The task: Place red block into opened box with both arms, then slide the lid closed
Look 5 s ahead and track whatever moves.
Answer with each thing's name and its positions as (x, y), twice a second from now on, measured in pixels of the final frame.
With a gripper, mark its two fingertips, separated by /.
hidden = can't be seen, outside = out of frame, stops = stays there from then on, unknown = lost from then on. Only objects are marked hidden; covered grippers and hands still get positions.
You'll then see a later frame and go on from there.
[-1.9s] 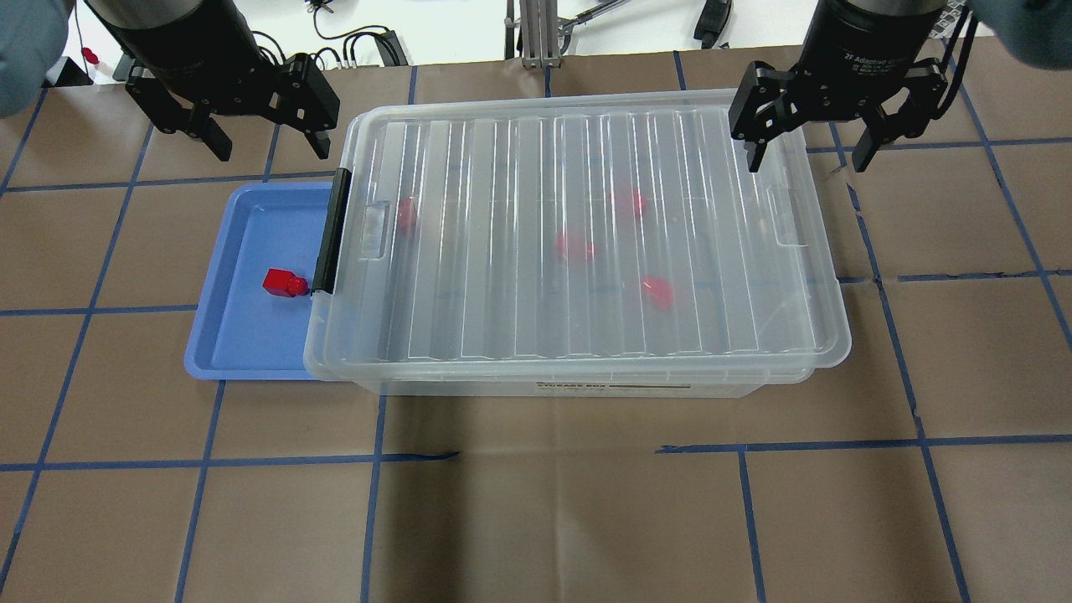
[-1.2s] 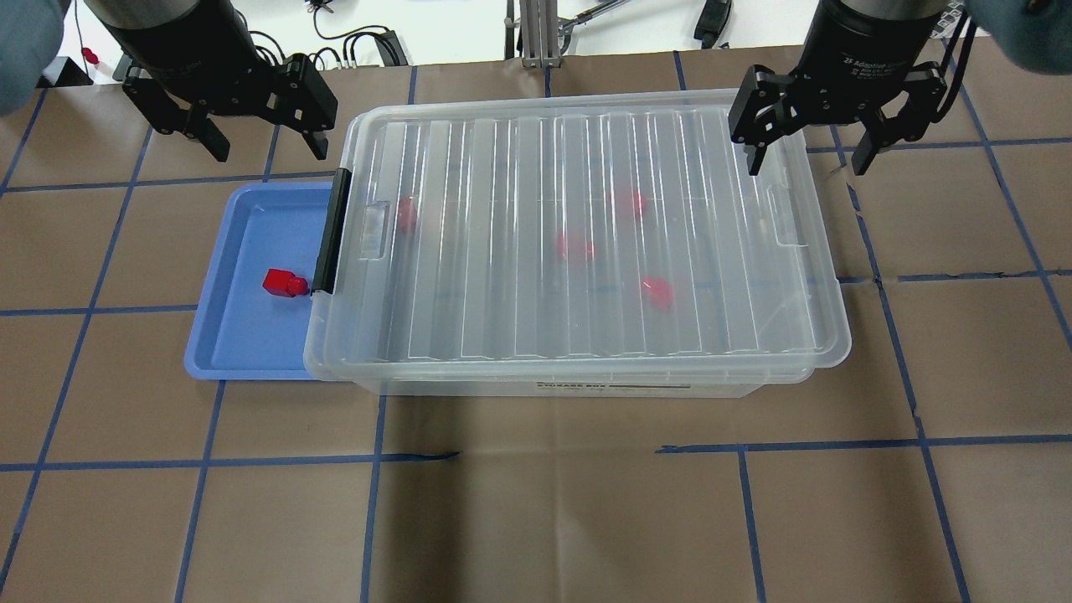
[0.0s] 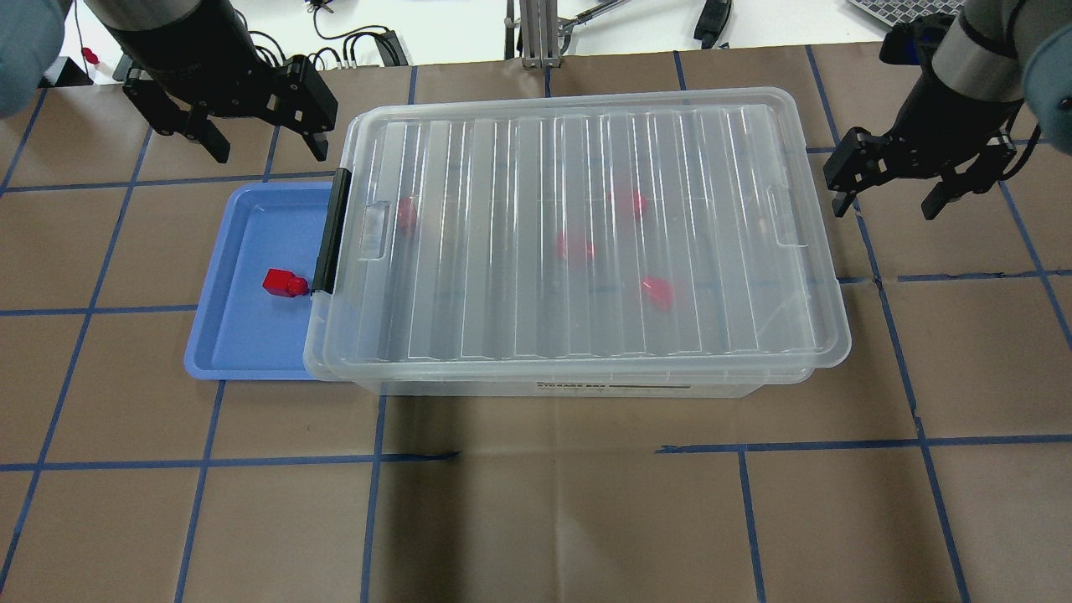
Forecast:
clear plastic lid: (576, 233) (576, 233) (576, 233) (582, 232) (589, 232) (596, 231) (616, 232) (645, 233) (678, 233) (705, 234) (733, 236)
robot's left gripper: (230, 155)/(320, 153) (230, 155)/(320, 153) (230, 155)/(320, 153) (230, 155)/(320, 153) (230, 157)/(320, 154) (228, 153)/(318, 151) (226, 151)/(316, 149) (224, 155)/(313, 158) (217, 161)/(288, 191) (189, 159)/(229, 205) (209, 154)/(220, 208)
robot's right gripper: (840, 209)/(923, 213) (813, 233)/(888, 235) (798, 242)/(870, 243) (801, 240)/(872, 240) (810, 240)/(882, 239) (819, 239)/(892, 235) (837, 237)/(911, 230) (869, 239)/(943, 229) (907, 242)/(981, 231) (941, 242)/(1014, 229) (963, 241)/(1037, 225)

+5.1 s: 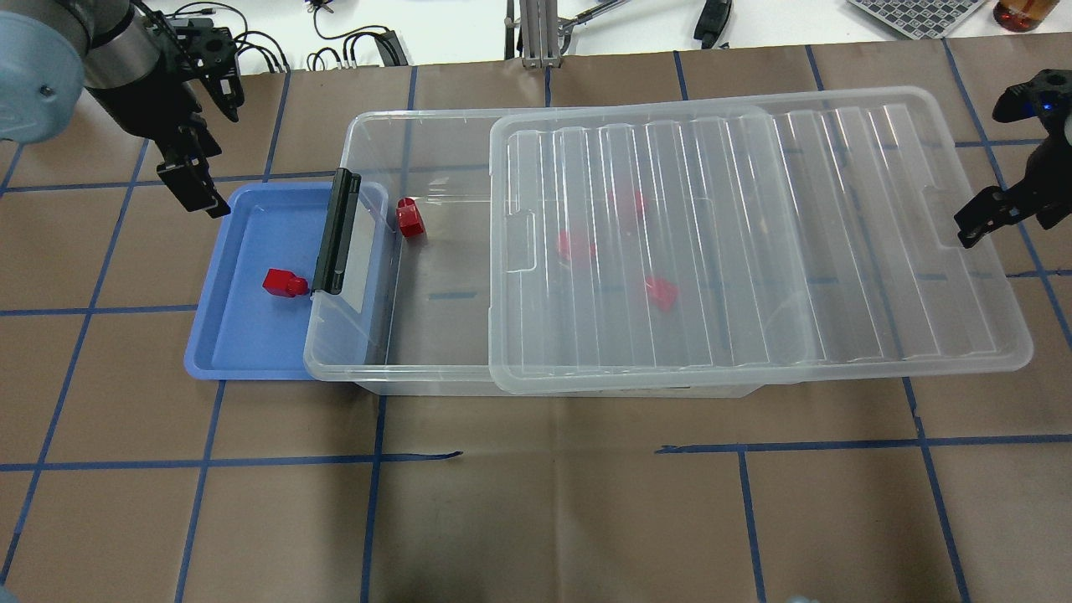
red block: (285, 283) (285, 283) (285, 283) (285, 283) (285, 283) (286, 285) (275, 272) (246, 234) (301, 201) (355, 201) (393, 235)
robot's left gripper: (212, 156)/(221, 211) (232, 169)/(236, 224) (256, 208)/(255, 259) (278, 240)/(264, 289) (292, 264)/(276, 309) (285, 271)/(271, 306) (274, 268)/(267, 285) (241, 231)/(235, 250) (270, 188)/(267, 210) (382, 199)/(383, 220) (424, 246)/(425, 265)
robot's right gripper: (968, 240)/(1041, 223) (987, 238)/(1062, 222) (1007, 218)/outside (994, 197)/outside (903, 166)/(999, 161) (773, 139)/(871, 144) (723, 147)/(819, 152) (733, 149)/(829, 151) (760, 147)/(856, 148) stops

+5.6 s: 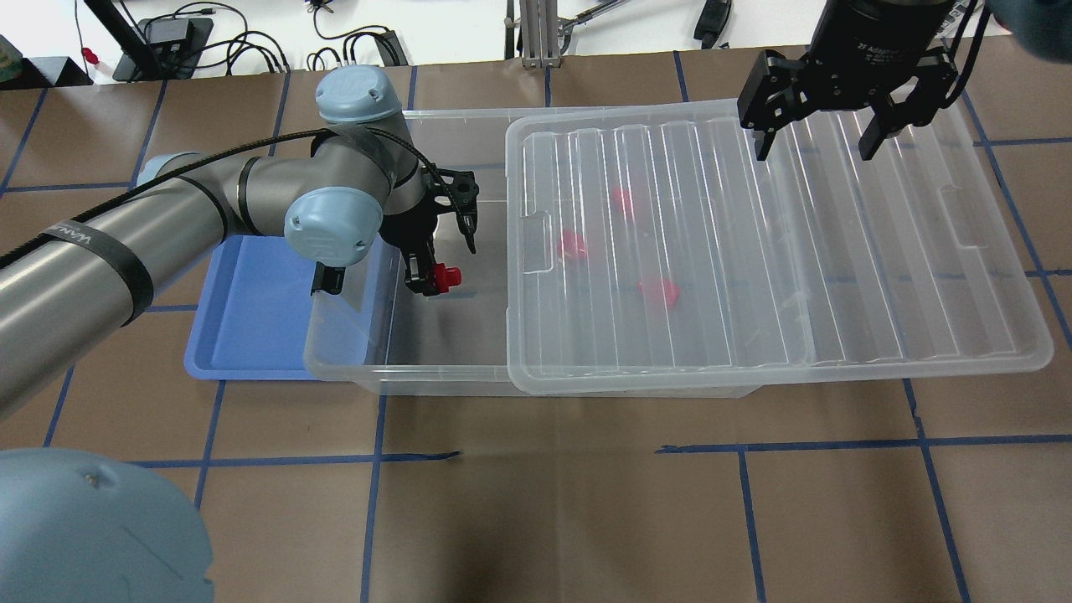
robot's left gripper: (431, 273)/(432, 291) (435, 279)/(435, 297) (435, 272)/(436, 294) (424, 228)/(426, 277) (407, 183)/(407, 234) (364, 181)/(374, 235) (314, 190)/(350, 241) (273, 167)/(341, 200) (226, 159)/(311, 166) (214, 170)/(303, 167) (214, 175)/(302, 171)
robot's right gripper: (762, 153)/(858, 154) (762, 154)/(858, 155) (762, 155)/(858, 156) (762, 156)/(858, 156) (764, 155)/(860, 156) (764, 156)/(861, 156) (770, 156)/(866, 154) (852, 144)/(945, 136) (976, 143)/(1064, 130) (1045, 178)/outside (1057, 233)/outside

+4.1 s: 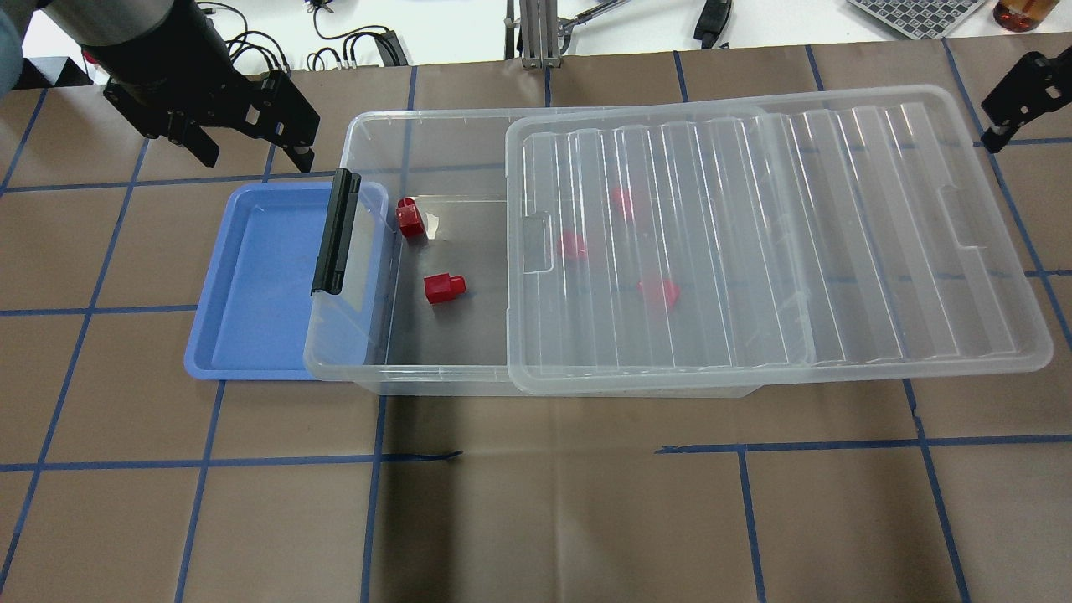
clear plastic lid: (755, 236) (755, 236) (755, 236) (755, 236) (755, 236) (745, 235) (730, 233) (713, 235) (692, 239) (668, 243) (637, 246)
robot's right gripper: (994, 146)/outside (1049, 187)/outside (1056, 239)/outside (1035, 261)/outside (1018, 263)/outside (1004, 263)/outside (987, 259)/(1061, 270) (972, 259)/(1045, 273) (948, 258)/(1020, 275) (924, 254)/(996, 272) (890, 250)/(962, 270)

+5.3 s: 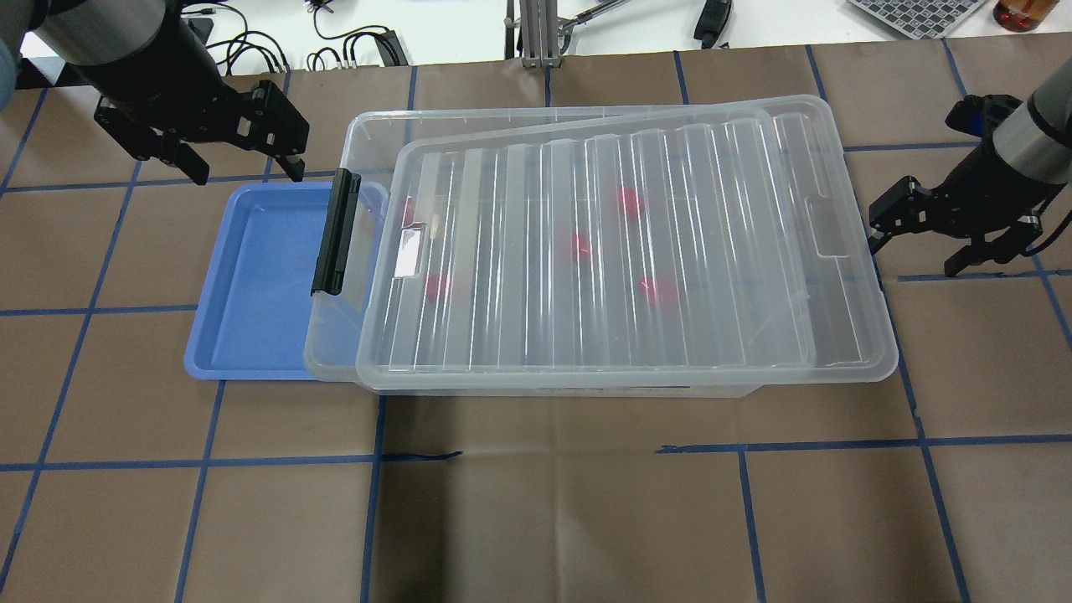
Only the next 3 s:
clear plastic lid: (618, 248) (596, 248) (586, 250) stops
robot's right gripper: (872, 248)/(944, 270) (842, 246)/(914, 269) (836, 241)/(907, 264) (874, 189)/(953, 204) (880, 135)/(970, 146) (775, 114)/(868, 124) (735, 125)/(829, 133)

